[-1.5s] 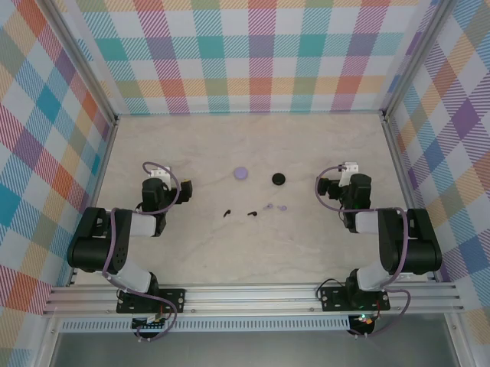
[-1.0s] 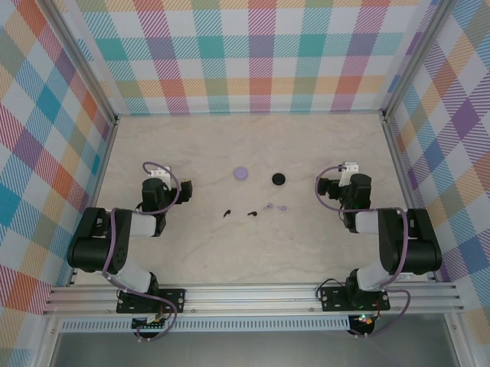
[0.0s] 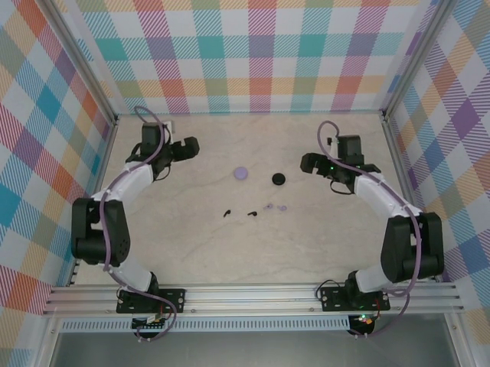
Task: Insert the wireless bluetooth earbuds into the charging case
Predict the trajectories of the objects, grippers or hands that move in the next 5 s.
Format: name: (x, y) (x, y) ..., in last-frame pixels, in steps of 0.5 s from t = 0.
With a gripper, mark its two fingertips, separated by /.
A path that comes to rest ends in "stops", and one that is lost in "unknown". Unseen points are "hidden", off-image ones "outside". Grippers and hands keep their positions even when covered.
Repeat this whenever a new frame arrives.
purple charging case: (240, 174) (240, 174) (240, 174) (240, 174) (239, 178) (238, 179) (238, 179) (237, 181) stops
robot's left gripper: (172, 150)/(195, 145) (215, 164)/(228, 162) (231, 165)/(240, 163) (237, 170)/(243, 168) (230, 177)/(237, 174) (229, 169)/(237, 166) (235, 169)/(239, 167) (232, 176)/(234, 175) (224, 182)/(227, 181) (218, 184)/(225, 180) (222, 185)/(231, 178)
robot's right gripper: (305, 163)/(328, 168) (262, 174)/(276, 177) (247, 181)/(252, 183) (245, 182)/(249, 183) (247, 182)/(251, 183) (246, 184)/(250, 186) (242, 186)/(245, 187) (242, 186)/(245, 187) (243, 184)/(247, 185) (244, 177)/(251, 179) (241, 175)/(247, 177)

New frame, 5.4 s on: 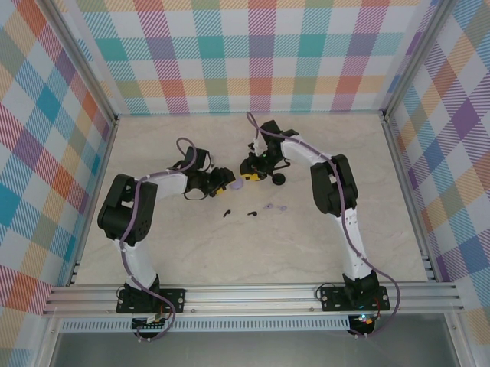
purple charging case: (237, 183) (236, 183) (236, 181) (235, 172) (235, 163) (235, 154) (239, 145) (241, 139) (242, 140) stops
robot's left gripper: (226, 188)/(235, 181) (227, 190)/(235, 184) (230, 187)/(237, 182) (233, 185)/(238, 181) (233, 181)/(236, 179) (231, 151)/(233, 150) (234, 140)/(236, 140) (237, 142)/(239, 142) (238, 142)/(240, 142) (239, 147)/(242, 146) (241, 148)/(243, 147)
robot's right gripper: (240, 177)/(246, 179) (239, 181)/(244, 183) (239, 181)/(243, 183) (239, 181)/(243, 182) (243, 179)/(249, 182) (256, 151)/(265, 153) (247, 149)/(251, 150) (244, 144)/(246, 146) (245, 144)/(246, 145) (245, 148)/(246, 148) (246, 149)/(247, 149)

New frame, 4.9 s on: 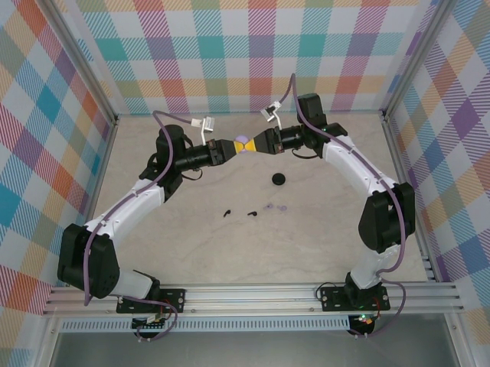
purple charging case: (242, 144) (243, 144) (246, 145) (249, 147) (249, 148) (249, 150) (250, 151) (251, 152) (251, 149) (249, 151) (247, 155)
robot's left gripper: (241, 148)/(243, 147) (240, 147)/(242, 147) (240, 143)/(242, 146) (247, 148)/(249, 151) (246, 149)/(248, 152) (247, 151)/(248, 154) (247, 154)/(249, 157) (248, 156)/(249, 159) (248, 153)/(249, 156) (247, 153)/(249, 156) (246, 160)/(248, 163)
robot's right gripper: (246, 149)/(247, 149) (247, 148)/(253, 147) (251, 151)/(257, 148) (251, 154)/(258, 150) (251, 153)/(256, 150) (252, 150)/(257, 147) (254, 147)/(260, 145) (257, 145)/(266, 143) (268, 144)/(275, 141) (275, 158)/(282, 158) (283, 190)/(293, 192)

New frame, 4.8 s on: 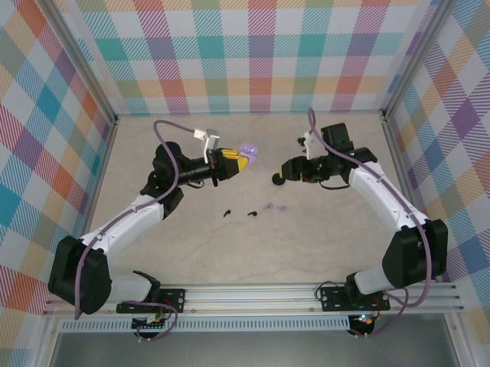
robot's left gripper: (245, 157)/(247, 160) (245, 161)/(246, 164) (244, 163)/(246, 166) (244, 163)/(245, 167) stops
robot's right gripper: (280, 174)/(290, 175) (280, 204)/(290, 206) (277, 212)/(285, 214) (279, 209)/(285, 211) (278, 202)/(284, 204) (276, 204)/(284, 205) (277, 205)/(282, 205) (276, 206)/(282, 204) (274, 200)/(281, 199) (275, 204)/(283, 203) (275, 204)/(283, 205)

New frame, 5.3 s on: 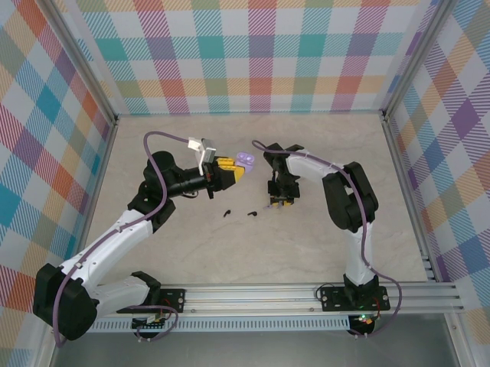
purple charging case: (244, 162) (244, 162) (245, 166) (247, 175) (252, 177) (257, 178) (262, 179) stops
robot's left gripper: (241, 166)/(243, 169) (241, 166)/(243, 169) (241, 169)/(243, 171) (246, 177)/(248, 179) (250, 180)/(252, 181) (258, 181)/(260, 183) (259, 181)/(261, 184) stops
robot's right gripper: (276, 205)/(283, 205) (278, 204)/(282, 204) (287, 202)/(290, 202) (288, 193)/(292, 193) (283, 183)/(287, 182) (278, 174)/(281, 174) (273, 170)/(277, 169) (272, 171)/(275, 170) stops

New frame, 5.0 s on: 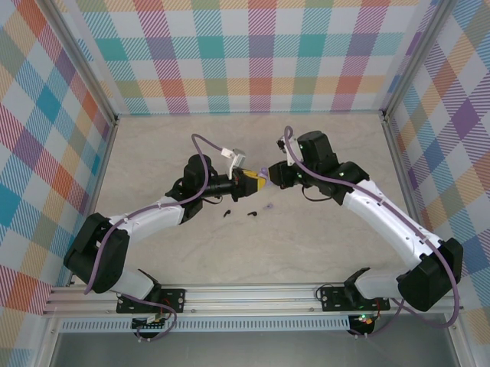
purple charging case: (265, 177) (265, 177) (264, 175) (263, 172) (261, 172) (260, 172) (260, 173) (260, 174) (256, 171) (253, 170) (251, 173)
robot's left gripper: (263, 179)/(264, 181) (263, 178)/(264, 180) (262, 177)/(264, 179) (262, 174)/(263, 176) (258, 173)/(260, 176) (258, 175)/(260, 178) (259, 176)/(261, 179) (258, 176)/(260, 178) (255, 173)/(258, 175) (249, 172)/(251, 176) (246, 177)/(248, 180)
robot's right gripper: (269, 172)/(272, 171) (267, 174)/(271, 173) (263, 175)/(270, 172) (260, 172)/(272, 167) (266, 166)/(272, 163) (264, 166)/(268, 165) (263, 168)/(266, 167) (263, 168)/(269, 167) (266, 165)/(277, 163) (283, 174)/(294, 175) (272, 196)/(281, 199)

